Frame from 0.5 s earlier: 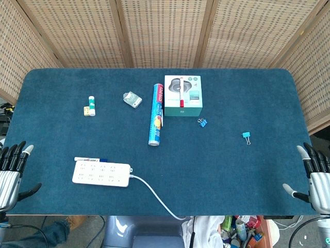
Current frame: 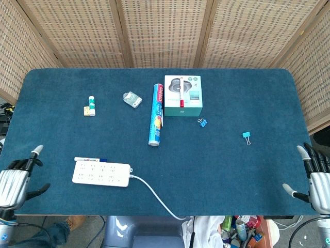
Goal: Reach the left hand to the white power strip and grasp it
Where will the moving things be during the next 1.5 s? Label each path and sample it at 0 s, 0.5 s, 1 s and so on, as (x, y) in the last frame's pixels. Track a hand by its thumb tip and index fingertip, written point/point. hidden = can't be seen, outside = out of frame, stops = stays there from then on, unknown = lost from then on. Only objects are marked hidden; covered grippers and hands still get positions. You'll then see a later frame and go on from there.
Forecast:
left robot hand: (49, 184)/(42, 146) (95, 187)/(106, 173) (109, 184)/(119, 172) (109, 185)/(119, 174)

